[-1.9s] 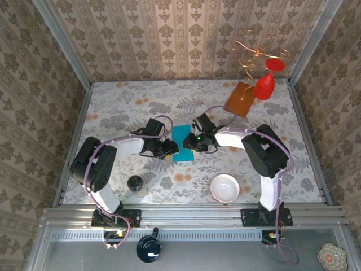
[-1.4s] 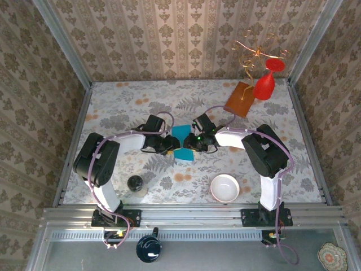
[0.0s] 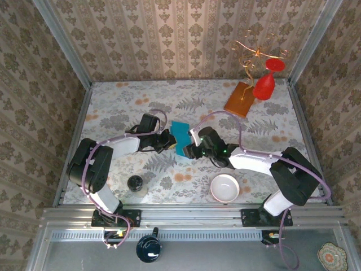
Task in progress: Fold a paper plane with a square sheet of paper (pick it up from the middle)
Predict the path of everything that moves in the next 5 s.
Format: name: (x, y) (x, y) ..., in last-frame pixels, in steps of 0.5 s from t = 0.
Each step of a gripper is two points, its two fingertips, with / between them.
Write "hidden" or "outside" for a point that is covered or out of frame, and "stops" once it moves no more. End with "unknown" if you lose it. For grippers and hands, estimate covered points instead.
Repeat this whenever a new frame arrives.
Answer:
blue folded paper sheet: (182, 139) (182, 140) (182, 140) (180, 140) (178, 143) (180, 147) stops
robot's left gripper: (176, 143)/(177, 143) (177, 144)/(177, 144) (177, 144)/(177, 144) (177, 144)/(177, 144) (160, 143)/(164, 139) (174, 139)/(177, 137) (178, 144)/(180, 143) stops
robot's right gripper: (186, 147)/(195, 141) (178, 158)/(185, 147) (182, 154)/(188, 146) (182, 152)/(185, 148) (183, 156)/(183, 156) (180, 162)/(181, 162) (182, 161)/(182, 160) (185, 158)/(186, 158) stops

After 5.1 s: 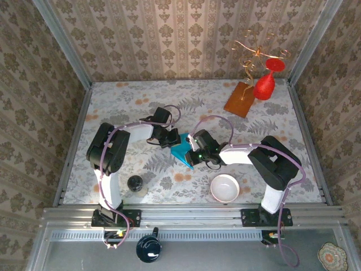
robot's left gripper: (179, 144)/(180, 143) (179, 144)/(180, 143) (179, 144)/(180, 143) (172, 140)/(175, 139) (176, 149)/(178, 148) (179, 151)/(180, 151) (178, 154)/(178, 154) stops
robot's right gripper: (188, 156)/(188, 156) (187, 156)/(188, 155) (188, 156)/(188, 156) (188, 156)/(188, 156) (187, 156)/(188, 156) (187, 156)/(188, 156) (187, 156)/(188, 156) (187, 156)/(187, 156) (188, 149)/(197, 147) (189, 149)/(192, 149) (183, 157)/(185, 157)

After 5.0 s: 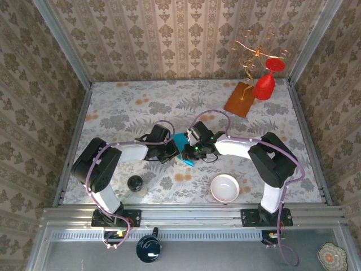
robot's right gripper: (183, 157)/(185, 157) (184, 160)/(185, 160) (185, 160)/(186, 160) (186, 161)/(187, 161) (189, 164)/(190, 164) (193, 167)/(194, 167) (187, 159)/(188, 159) (189, 163)/(190, 163) stops

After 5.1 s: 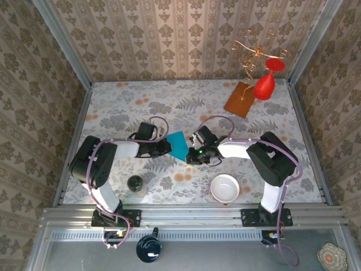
robot's left gripper: (171, 149)/(171, 149) (171, 142)/(172, 142) (178, 153)/(178, 153) (178, 152)/(178, 152) (179, 152)/(179, 152) (177, 148)/(180, 147) (164, 150)/(170, 145) (166, 152)/(173, 147) (169, 149)/(175, 144) stops
robot's right gripper: (189, 162)/(190, 162) (189, 162)/(189, 162) (189, 161)/(190, 161) (187, 158)/(188, 158) (192, 161)/(193, 162) (196, 158)/(199, 158) (184, 150)/(188, 151) (187, 151)/(190, 151) stops

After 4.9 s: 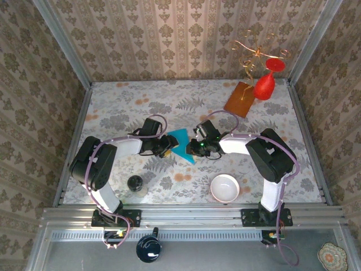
blue folded paper sheet: (180, 144) (180, 144) (181, 143) (182, 143) (182, 143) (179, 139) (177, 137) (179, 138) (178, 139) (177, 141) (174, 142)
robot's left gripper: (171, 151)/(177, 145) (172, 149)/(178, 144) (175, 145)/(179, 141) (175, 146)/(177, 144) (176, 144)/(177, 144) (175, 138)/(176, 138) (175, 137)/(175, 137) (177, 139)/(177, 139) (177, 139)/(177, 139) (171, 139)/(174, 136) (153, 137)/(158, 131)
robot's right gripper: (188, 151)/(191, 151) (188, 151)/(191, 151) (188, 151)/(191, 151) (189, 150)/(191, 151) (188, 149)/(192, 150) (190, 145)/(197, 144) (182, 151)/(189, 148) (185, 150)/(190, 147) (186, 151)/(191, 149) (187, 151)/(190, 150) (184, 152)/(186, 151)

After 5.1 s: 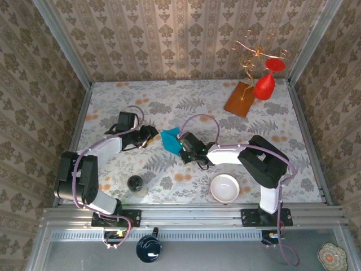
robot's left gripper: (153, 139)/(158, 134) (166, 146)/(172, 141) (170, 143)/(177, 138) (171, 146)/(178, 141) (170, 146)/(178, 141) (171, 146)/(178, 142) (171, 146)/(177, 142) (167, 141)/(174, 137) (176, 142)/(178, 141) (178, 142)/(180, 140) (180, 142)/(181, 140)

